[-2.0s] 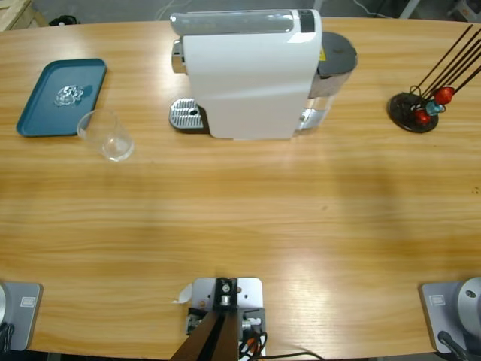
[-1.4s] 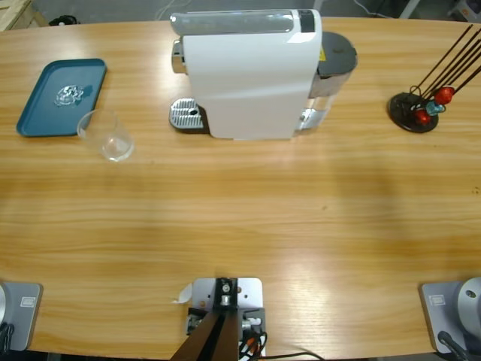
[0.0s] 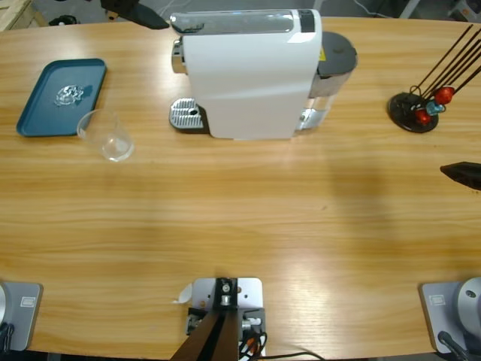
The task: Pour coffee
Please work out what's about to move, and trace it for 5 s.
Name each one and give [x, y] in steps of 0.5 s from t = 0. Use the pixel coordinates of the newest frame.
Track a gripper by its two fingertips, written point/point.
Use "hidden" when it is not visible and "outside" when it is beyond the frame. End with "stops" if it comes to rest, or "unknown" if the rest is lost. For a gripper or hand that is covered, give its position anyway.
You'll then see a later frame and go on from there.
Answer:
silver coffee machine lever: [232, 23] [232, 23] [232, 23] [232, 22] [237, 18] [260, 4] [285, 4] stops
robot's left gripper: [161, 3]/outside [168, 11]/outside [164, 12]/[168, 8] [162, 9]/[162, 9] outside outside outside [62, 34]/[105, 66] [56, 33]/[104, 67] [65, 40]/[113, 74] [71, 45]/[118, 79]
robot's right gripper: [465, 167]/outside [465, 167]/outside [463, 168]/outside [462, 168]/outside [462, 168]/outside [460, 169]/outside [473, 128]/outside outside [446, 93]/outside [439, 97]/[472, 98] [434, 104]/[463, 103]

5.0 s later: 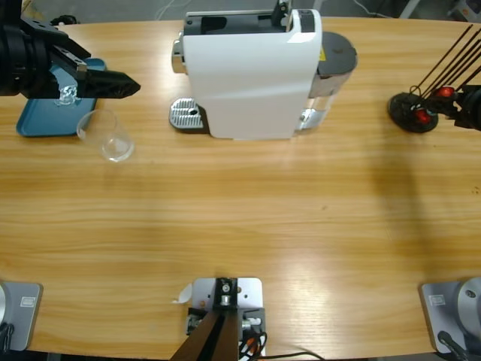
red coffee capsule: [444, 96] [444, 96] [444, 95] [444, 94] [450, 90] [462, 79] [471, 68] hidden hidden [346, 11] [246, 4]
robot's left gripper: [71, 45]/[118, 79] [73, 47]/[120, 80] [73, 47]/[120, 80] [73, 47]/[120, 80] [74, 48]/[121, 82] [75, 50]/[122, 83] [76, 53]/[122, 87] [77, 55]/[123, 88] [79, 56]/[125, 91] [73, 60]/[119, 95] [29, 86]/[64, 131]
robot's right gripper: [434, 104]/[463, 103] [444, 100]/[462, 99] [451, 99]/[451, 99] [449, 98]/[449, 98] [456, 94]/[456, 94] [472, 83]/[472, 83] [479, 70]/[479, 70] outside outside [397, 4]/[397, 4] outside

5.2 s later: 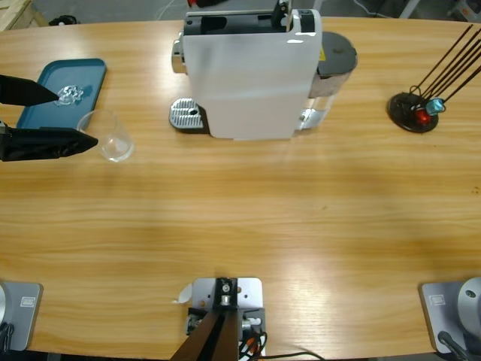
red coffee capsule: [195, 1] [207, 11] hidden hidden hidden hidden hidden hidden hidden hidden hidden
silver coffee machine lever: [286, 4] [289, 4] [289, 4] [289, 4] [289, 4] [289, 4] [289, 4] [280, 4] [265, 4] [251, 7] [239, 12]
robot's left gripper: [29, 89]/[62, 136] [32, 91]/[63, 140] [32, 93]/[64, 141] [33, 93]/[64, 142] [34, 94]/[65, 142] [32, 93]/[62, 137] [17, 90]/[45, 135] [19, 97]/[47, 142] [18, 110]/[47, 157] [22, 119]/[50, 166] [23, 125]/[52, 172]
robot's right gripper: outside outside [217, 4]/outside [210, 20]/outside [142, 11]/outside outside outside outside outside outside outside

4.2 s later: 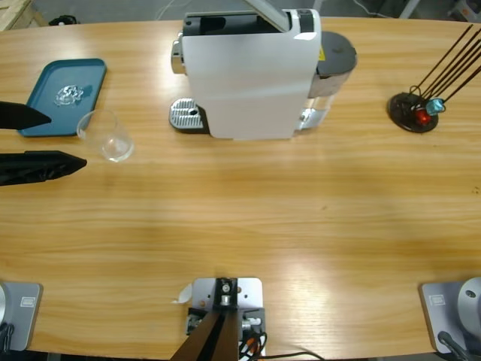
clear glass cup: [106, 135] [106, 135] [106, 135] [106, 135] [106, 135] [106, 135] [106, 135] [107, 136] [109, 136] [123, 118] [142, 105]
silver coffee machine lever: [258, 4] [246, 9] [235, 14] [230, 19] [231, 23] stops
robot's left gripper: [19, 113]/[48, 160] [23, 124]/[52, 171] [22, 124]/[52, 169] [22, 126]/[52, 171] [23, 124]/[53, 167] [13, 131]/[56, 159] [33, 133]/[74, 147] [71, 121]/[108, 134] [95, 126]/[100, 128] [111, 105]/[115, 108] [130, 89]/[133, 94]
robot's right gripper: outside outside [189, 3]/[189, 3] [190, 9]/[190, 9] [157, 13]/[220, 17] outside outside outside outside outside outside

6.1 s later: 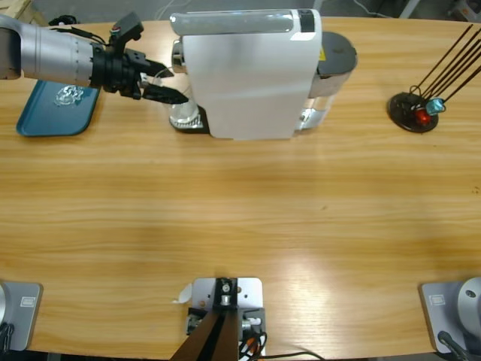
robot's left gripper: [168, 78]/[170, 82] [171, 70]/[181, 92] [169, 67]/[183, 95] [171, 72]/[180, 92] [169, 69]/[182, 95] [168, 71]/[181, 105] [161, 70]/[175, 103] [117, 71]/[130, 113] [52, 137]/[77, 167] [49, 141]/[76, 168] [51, 142]/[78, 169]

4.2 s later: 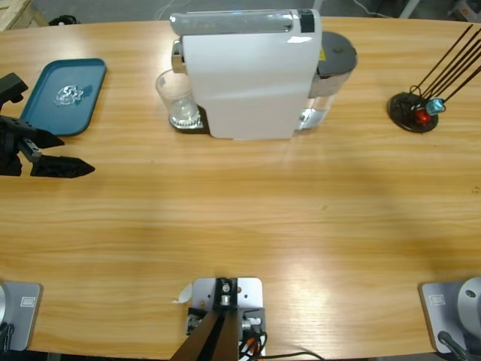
robot's left gripper: [45, 138]/[72, 166] [50, 141]/[77, 168] [54, 144]/[81, 170] [55, 145]/[82, 171] [55, 145]/[82, 171] [57, 147]/[84, 172] [58, 147]/[85, 173] [57, 135]/[84, 161] [65, 125]/[87, 155] [60, 150]/[74, 188] [57, 161]/[70, 204]
robot's right gripper: outside outside outside outside outside outside outside outside [373, 55]/[420, 34] [358, 154]/[393, 114] [367, 157]/[404, 118]

